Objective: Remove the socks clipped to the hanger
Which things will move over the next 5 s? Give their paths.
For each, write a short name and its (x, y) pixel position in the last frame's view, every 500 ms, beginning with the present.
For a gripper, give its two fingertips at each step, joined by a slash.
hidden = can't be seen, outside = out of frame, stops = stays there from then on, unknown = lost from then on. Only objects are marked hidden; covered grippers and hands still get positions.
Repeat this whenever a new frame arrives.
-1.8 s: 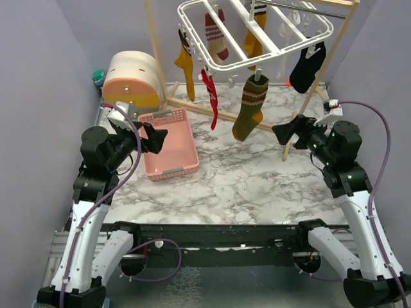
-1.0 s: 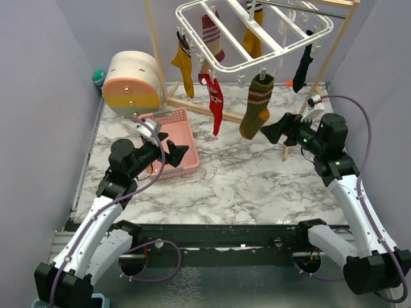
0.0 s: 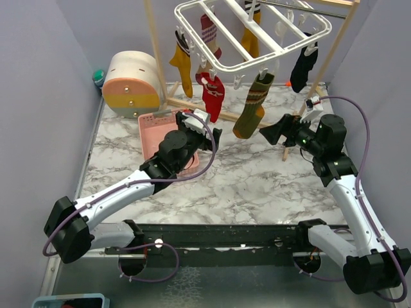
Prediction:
maroon and beige striped sock: (208, 46) (210, 44) (212, 42) (214, 41) (215, 40) stops
robot's left gripper: (199, 118)/(221, 129) (197, 122)/(219, 128) (195, 114)/(218, 118) (198, 113)/(216, 118) (204, 111)/(217, 116) (213, 116)/(213, 116) (218, 116)/(218, 116) stops
robot's right gripper: (261, 129)/(278, 129) (261, 130)/(278, 130) (261, 132)/(278, 131) (261, 133)/(278, 132) (260, 136)/(277, 134) (261, 132)/(278, 129) (223, 122)/(238, 110) (202, 99)/(225, 90) (196, 79)/(221, 73) (199, 69)/(222, 65) (197, 71)/(216, 68)

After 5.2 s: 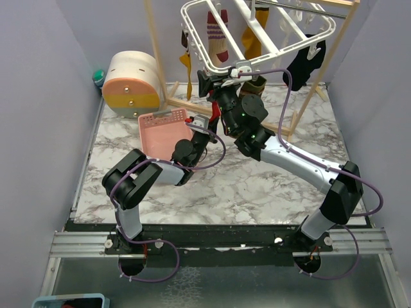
red patterned sock: (213, 98) (210, 102) (193, 117) (172, 126) (171, 131) (170, 136) stops
black sock: (304, 65) (306, 66) (306, 68) (305, 68) (304, 69) (303, 69) (304, 72) (299, 73) (300, 76) (302, 77) (302, 79)
mustard sock with striped cuff: (186, 62) (187, 61) (186, 62) (184, 62) (184, 64) (183, 66) (183, 63) (185, 58) (184, 55) (187, 55) (186, 51)
maroon and beige striped sock: (217, 41) (219, 40) (216, 42) (214, 46) (212, 47) (209, 48) (210, 48) (216, 45) (217, 44) (220, 44) (219, 42)
white sock: (286, 40) (287, 40) (286, 40) (282, 41) (281, 41) (280, 40) (281, 41) (284, 47) stops
robot's left gripper: (219, 117)/(219, 117) (218, 117)/(218, 117) (213, 120)/(213, 120) (179, 108)/(179, 108) (174, 128)/(174, 128) (175, 126)/(182, 124) (184, 120)/(198, 121) (197, 135)/(209, 144) (220, 121)/(231, 134) (238, 123)/(238, 123) (235, 133)/(235, 133)
robot's right gripper: (198, 71)/(214, 68) (202, 69)/(209, 68) (203, 69)/(210, 67) (212, 66)/(219, 65) (206, 77)/(224, 72) (217, 102)/(238, 95) (245, 136)/(268, 129) (262, 153)/(285, 148) (258, 155)/(281, 150) (262, 159)/(285, 154) (240, 129)/(266, 122)

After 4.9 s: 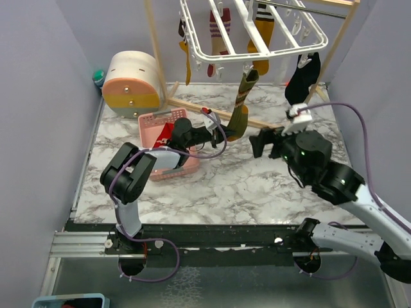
olive green striped sock: (241, 107) (240, 108) (240, 109) (240, 109) (240, 109) (240, 109) (239, 109) (239, 110) (234, 116) (213, 119) (185, 125)
robot's left gripper: (235, 131)/(235, 131) (233, 133)/(233, 133) (235, 132)/(235, 132) (234, 132)/(234, 132) (235, 133)/(235, 133) (235, 134)/(235, 134) (236, 134)/(236, 134) (235, 134)/(235, 134) (226, 135)/(226, 135) (219, 134)/(219, 134) (179, 94)/(179, 94)
robot's right gripper: (251, 136)/(277, 130) (249, 96)/(272, 91) (228, 90)/(254, 83) (236, 78)/(265, 81) (228, 71)/(258, 74) (231, 69)/(256, 74) (237, 72)/(250, 74) (242, 73)/(245, 73) stops

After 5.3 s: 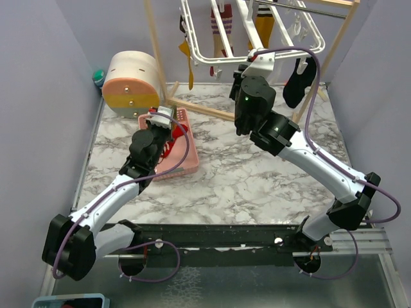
olive green striped sock: (166, 132) (167, 146) (169, 155) stops
black sock: (299, 83) (304, 81) (299, 79) (300, 83) (297, 91) (293, 95) (293, 95) (293, 95) (299, 86) (298, 82) (295, 78)
mustard sock with striped cuff: (187, 51) (188, 51) (184, 55) (186, 51) (194, 46) (199, 45) (196, 48) (193, 51) (189, 55) (187, 56) (185, 58)
mustard sock with striped cuff: (262, 35) (266, 35) (256, 35) (263, 36) (273, 45) (279, 56) (275, 56) (271, 56) (264, 52) (260, 51) (258, 52)
maroon and beige striped sock: (222, 40) (223, 40) (217, 40) (221, 37) (230, 40) (235, 45) (232, 47) (229, 48) (223, 49) (220, 50) (218, 53)
white sock: (288, 47) (292, 47) (286, 45) (290, 48) (291, 58) (289, 68) (286, 71) (283, 74) (287, 65) (287, 59) (284, 56)
robot's left gripper: (171, 115)/(171, 115) (173, 137)/(173, 137) (163, 127)/(184, 128) (158, 117)/(182, 123) (168, 120)/(190, 128) (177, 119)/(197, 128) (207, 125)/(224, 138) (256, 124)/(273, 140) (281, 106)/(300, 120) (289, 98)/(306, 109) (285, 90)/(285, 90)
robot's right gripper: (240, 73)/(245, 74) (241, 76)/(246, 76) (243, 78)/(248, 79) (238, 78)/(243, 79) (220, 77)/(225, 77) (179, 99)/(201, 86) (215, 117)/(237, 100) (264, 123)/(289, 108) (284, 127)/(309, 115) (291, 130)/(316, 120) (288, 133)/(313, 123)

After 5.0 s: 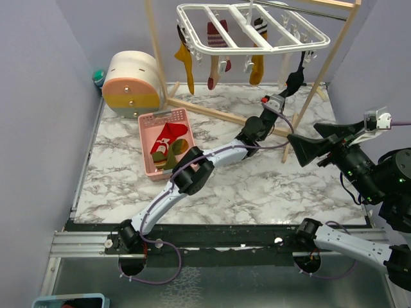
black sock: (295, 78) (289, 89) (292, 93) (286, 92) (274, 98) (261, 103) (258, 106) (258, 109) (258, 110) (256, 115) (234, 126)
white clip hanger: (252, 30) (245, 27) (247, 28) (241, 26) (240, 28) (239, 30) stops
mustard sock with striped cuff: (185, 58) (183, 50) (195, 51) (186, 37) (187, 42) (204, 38) (220, 37) (217, 35) stops
mustard sock with striped cuff: (258, 52) (258, 49) (275, 55) (260, 45) (265, 50) (279, 66) (286, 69) stops
maroon and beige striped sock: (218, 53) (215, 45) (232, 50) (222, 31) (224, 37) (240, 46) (254, 49) (252, 49) stops
white sock: (284, 56) (278, 63) (290, 64) (281, 58) (283, 66) (285, 86) (290, 78) hidden hidden hidden hidden
robot's left gripper: (286, 90)/(286, 90) (272, 101)/(272, 101) (270, 89)/(288, 104) (288, 96)/(288, 96) (276, 99)/(276, 99) (254, 107)/(254, 107) (255, 114)/(255, 114) (258, 118)/(258, 118) (259, 120)/(259, 120) (259, 121)/(259, 121) (243, 135)/(243, 135)
robot's right gripper: (289, 133)/(313, 123) (299, 130)/(325, 123) (299, 129)/(324, 123) (322, 130)/(345, 126) (301, 128)/(327, 122) (285, 113)/(317, 114) (259, 97)/(287, 98) (247, 84)/(275, 87) (252, 80)/(275, 84) (261, 79)/(269, 81) (263, 79)/(271, 81)

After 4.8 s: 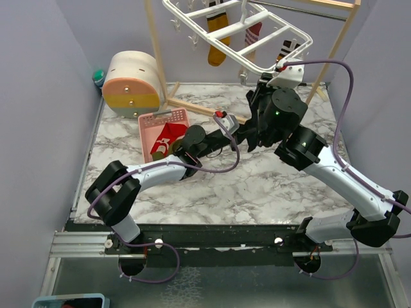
black sock: (252, 122) (207, 132) (178, 133) (167, 142) stops
mustard sock with striped cuff: (218, 33) (214, 35) (215, 34) (213, 35) (214, 34) (214, 34) (217, 34) (230, 32) (233, 33) (242, 35) (232, 33)
mustard sock with striped cuff: (284, 69) (284, 71) (284, 67) (285, 65) (284, 65) (283, 66) (285, 72) (293, 81) (291, 78) (293, 85) (292, 78)
maroon and beige striped sock: (250, 48) (250, 49) (250, 50) (250, 50) (249, 50) (249, 48) (251, 50) (262, 50) (266, 51) (272, 51) (265, 53)
robot's left gripper: (255, 128)/(255, 128) (210, 122)/(210, 122) (166, 118)/(166, 118) (173, 147)/(175, 146) (156, 138)/(172, 134) (164, 120)/(184, 121) (198, 119)/(215, 129) (207, 113)/(224, 124) (229, 113)/(244, 125) (252, 113)/(263, 128) (263, 111)/(270, 128)
robot's right gripper: (261, 79)/(270, 81) (263, 80)/(271, 82) (262, 83)/(270, 85) (267, 83)/(275, 84) (267, 83)/(275, 84) (262, 85)/(270, 86) (251, 82)/(259, 83) (238, 83)/(246, 84) (230, 83)/(238, 83) stops

